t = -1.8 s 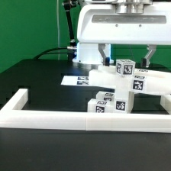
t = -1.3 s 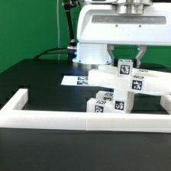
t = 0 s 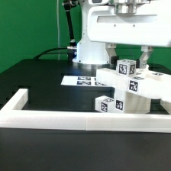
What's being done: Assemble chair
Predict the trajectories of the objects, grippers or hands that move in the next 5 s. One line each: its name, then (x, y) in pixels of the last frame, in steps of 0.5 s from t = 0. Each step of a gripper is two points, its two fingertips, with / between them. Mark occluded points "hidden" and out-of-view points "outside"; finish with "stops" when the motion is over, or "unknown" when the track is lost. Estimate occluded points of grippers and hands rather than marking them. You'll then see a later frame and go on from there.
gripper: (118, 65)/(136, 67) (115, 58)/(141, 61) (115, 59)/(141, 62) (113, 55)/(141, 56) (114, 57)/(142, 58) (116, 57)/(142, 57) (117, 58)/(142, 59) (115, 61)/(138, 62) (113, 63)/(137, 64) (113, 65)/(136, 66) (115, 71)/(137, 74)

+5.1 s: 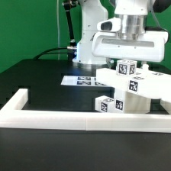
gripper: (114, 73)/(136, 75) (113, 74)/(135, 76) (124, 78)/(146, 80) (123, 78)/(145, 81) (120, 81)/(142, 84) (118, 82)/(141, 85) (119, 85)/(141, 88) (121, 86)/(138, 88) (127, 87)/(132, 87) (129, 87)/(129, 87) (128, 82)/(133, 83)

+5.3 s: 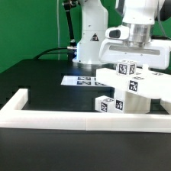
gripper: (122, 78)/(140, 80) (120, 77)/(141, 79) (123, 78)/(143, 80) (122, 79)/(143, 81) (123, 82)/(140, 84) (127, 82)/(136, 84) (127, 82)/(136, 84) (121, 80)/(130, 81) (120, 65)/(130, 65) (120, 61)/(130, 60) (124, 53)/(135, 52)

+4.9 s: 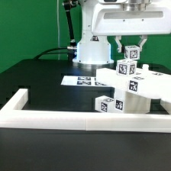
white tagged cube nut: (132, 53) (135, 50) (138, 51) (142, 55) (142, 56) (146, 57) (145, 58) (146, 59) (146, 60) (145, 61) (144, 62)
gripper: (124, 52)/(135, 52) (127, 49)/(138, 49) (128, 49)/(140, 49) (131, 55)/(143, 54) (132, 55)/(143, 55) (135, 56)/(146, 55) (135, 57)/(146, 56) (136, 57)/(148, 57) (135, 60)/(146, 59) (134, 60)/(145, 60) (134, 60)/(145, 60)

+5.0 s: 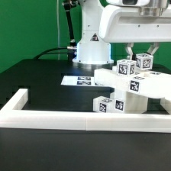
white tagged cube nut: (144, 62) (143, 62) (141, 62) (140, 62) stops
gripper: (134, 60)/(145, 60) (134, 60)/(145, 60) (134, 60)/(146, 61) (135, 59)/(147, 62) (135, 59)/(147, 62) (127, 56)/(155, 59) (125, 57)/(151, 57) (128, 58)/(149, 56) (131, 58)/(146, 57) (133, 58)/(143, 57) (132, 57)/(145, 58)

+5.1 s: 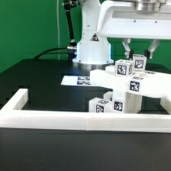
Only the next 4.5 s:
gripper: (132, 57)/(145, 58) (132, 57)/(145, 58) (134, 57)/(145, 59) (131, 57)/(148, 60) (127, 57)/(155, 61) (126, 59)/(154, 60) (126, 60)/(151, 59) (127, 60)/(144, 59) (130, 60)/(141, 59) (130, 59)/(143, 60)

